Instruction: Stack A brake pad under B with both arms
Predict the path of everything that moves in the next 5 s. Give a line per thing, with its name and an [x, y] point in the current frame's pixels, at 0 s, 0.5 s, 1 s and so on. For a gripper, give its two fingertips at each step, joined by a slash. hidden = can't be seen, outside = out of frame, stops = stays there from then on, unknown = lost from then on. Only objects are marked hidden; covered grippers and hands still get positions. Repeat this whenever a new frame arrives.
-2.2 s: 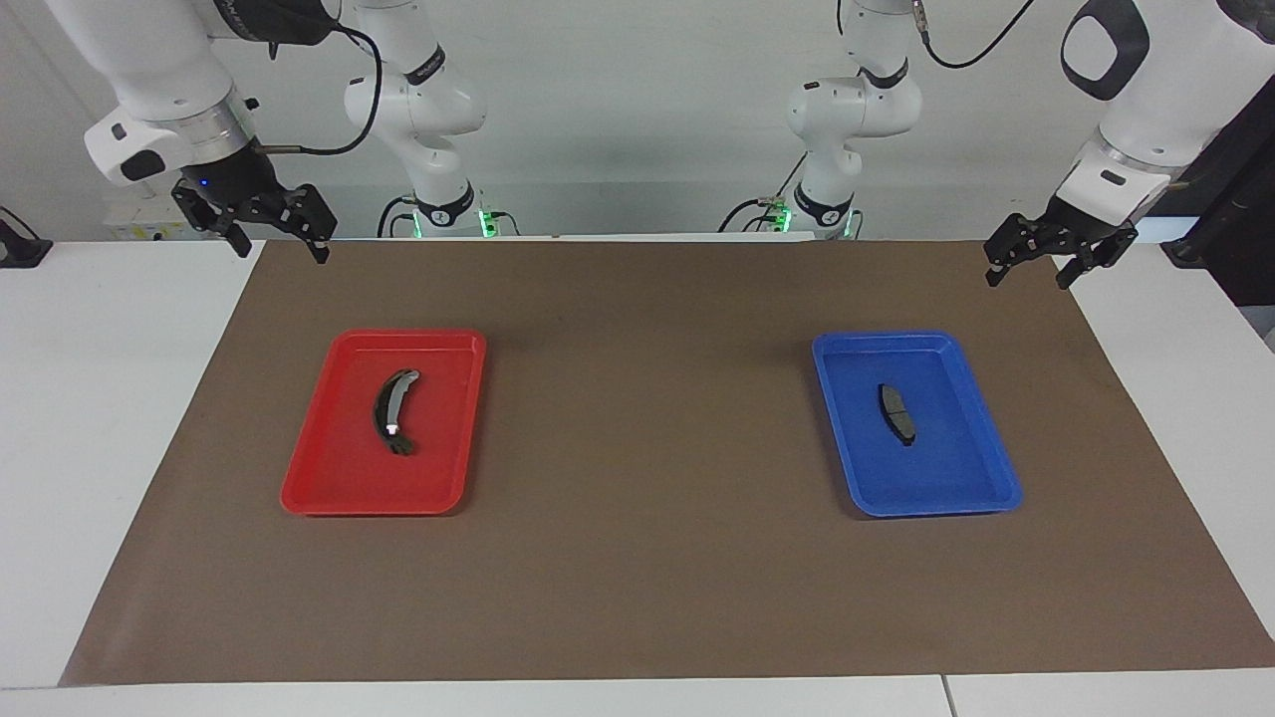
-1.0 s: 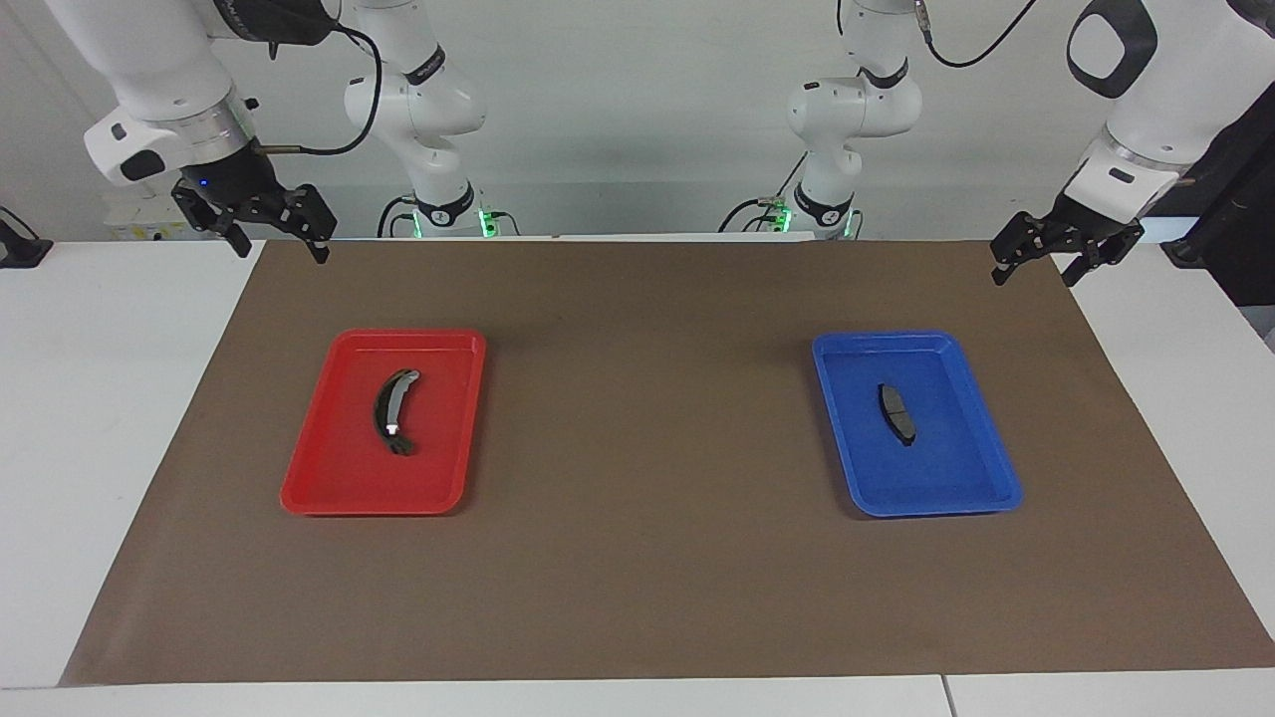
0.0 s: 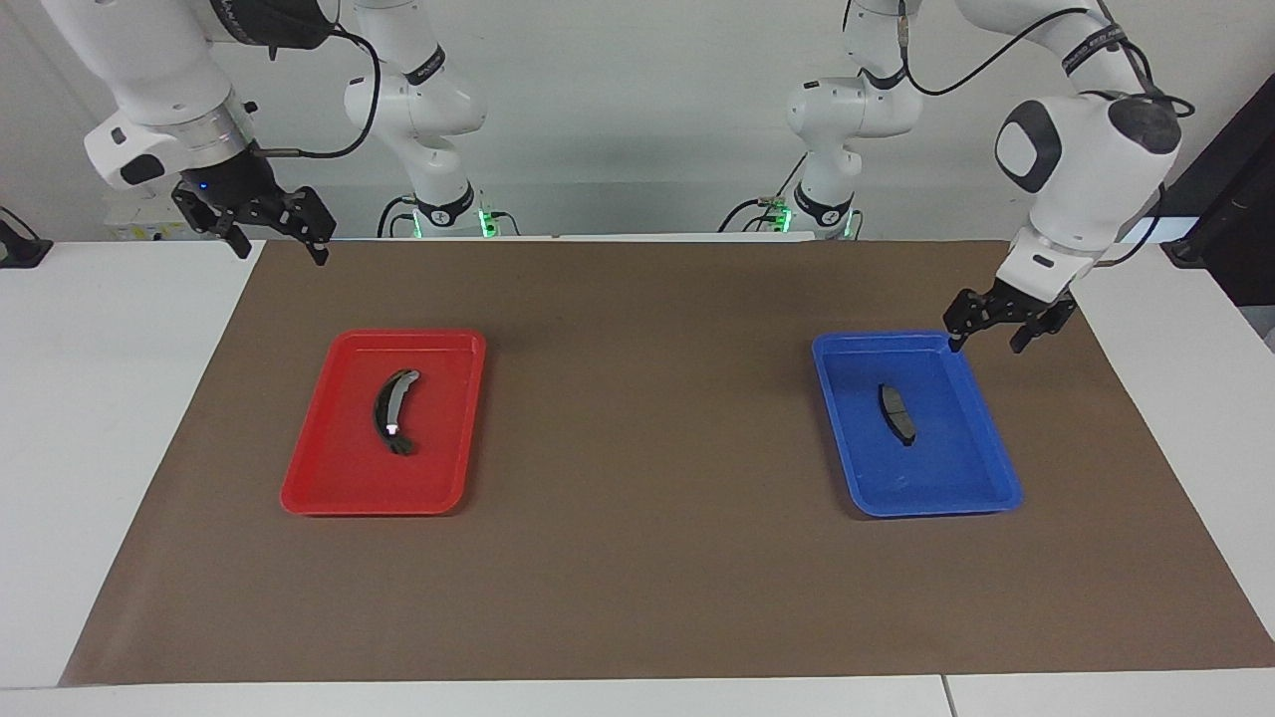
small dark flat brake pad: [898, 414] [898, 414] [898, 414] [898, 414] [895, 412] [891, 409] [756, 394] [705, 403] [664, 415] stops
curved black and silver brake shoe: [394, 410] [394, 410] [394, 410] [394, 410] [394, 410] [394, 410] [394, 410] [394, 404] [393, 397] [395, 395] [425, 392]
robot's left gripper: [958, 348]/[1016, 348] [910, 399]/[961, 396] [890, 414]/[939, 409] [882, 414]/[929, 409] [890, 412]/[911, 411] [887, 400]/[911, 400] [739, 383]/[763, 387] [677, 403]/[700, 407] [647, 410]/[669, 413] [641, 408]/[680, 413] [686, 393]/[744, 398]
robot's right gripper: [247, 252]/[318, 259] [251, 264]/[322, 270] [299, 315]/[365, 318] [350, 382]/[407, 384] [362, 402]/[416, 403] [362, 411]/[413, 412] [370, 412]/[409, 410] [373, 410]/[399, 408] [374, 395]/[401, 393] [375, 394]/[401, 391] [403, 392]/[429, 391]

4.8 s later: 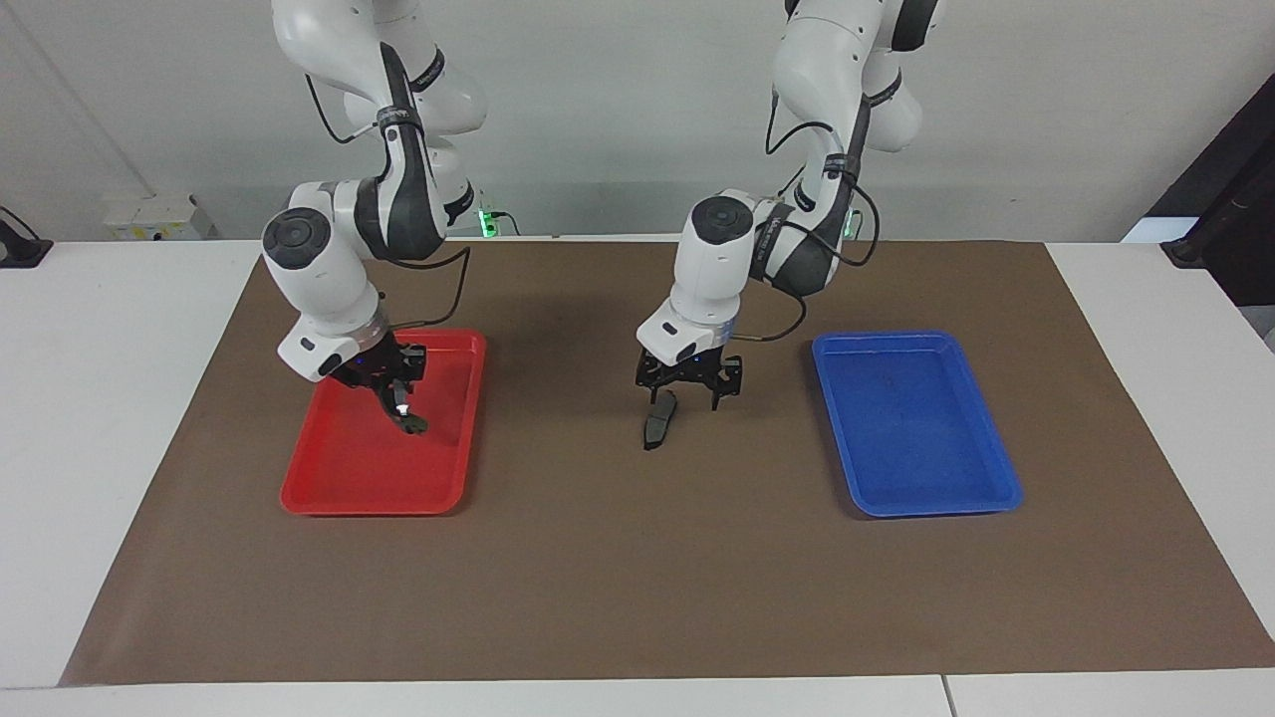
curved black and silver brake shoe: [398, 392] [485, 393] [587, 407] [645, 418] [649, 412] stops
robot's left gripper: [657, 400]/[714, 405] [781, 378]/[841, 387] [902, 330]/[964, 342] [957, 276]/[1023, 288] [970, 267]/[1037, 279] [970, 286]/[1038, 297] [969, 290]/[1035, 298] stops
robot's right gripper: [384, 393]/[411, 391] [478, 381]/[503, 387] [596, 393]/[620, 400] [630, 411]/[653, 419] [637, 402]/[659, 410] [633, 401]/[655, 410] [636, 402]/[657, 411] [635, 401]/[662, 413] [620, 397]/[667, 418] [467, 386]/[529, 401] [338, 318]/[408, 331]

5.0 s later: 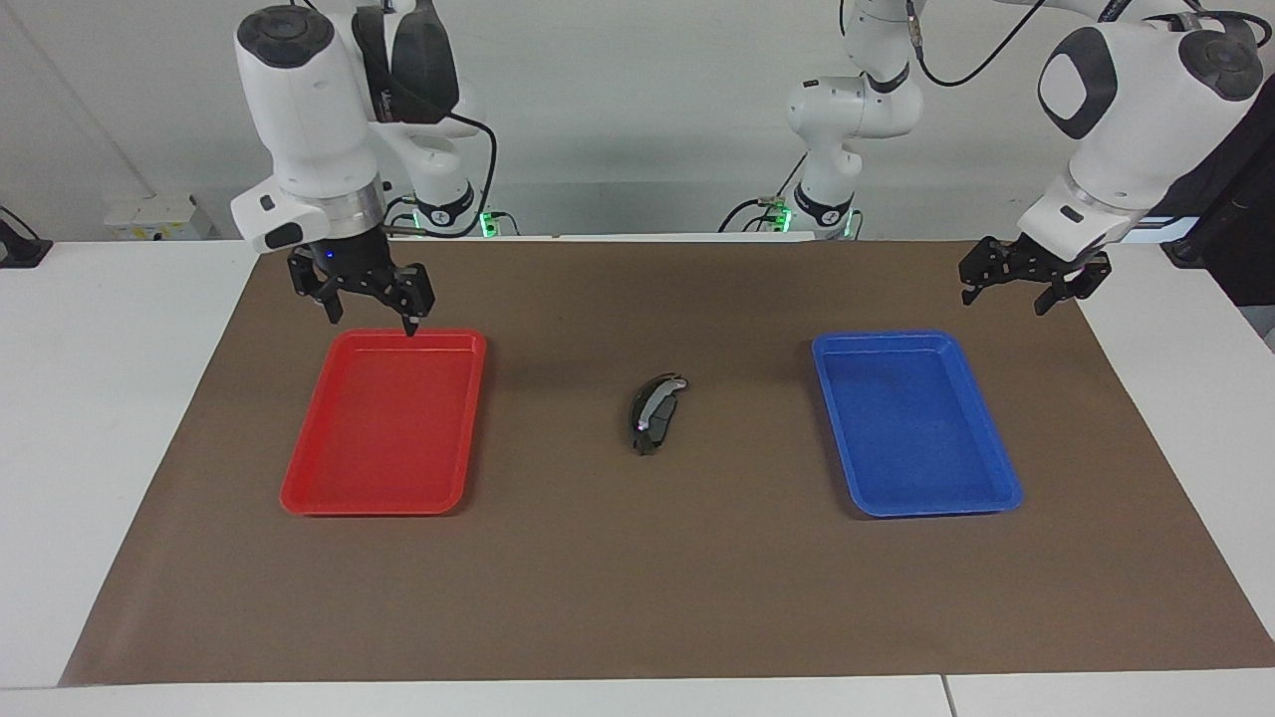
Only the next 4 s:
robot's right gripper: [338, 318]/[408, 331] [262, 253]/[330, 267] [252, 248]/[320, 260] [259, 248]/[326, 260] [268, 254]/[338, 264] [264, 252]/[335, 261] [251, 237]/[324, 247] [260, 242]/[332, 251] [261, 243]/[333, 252]

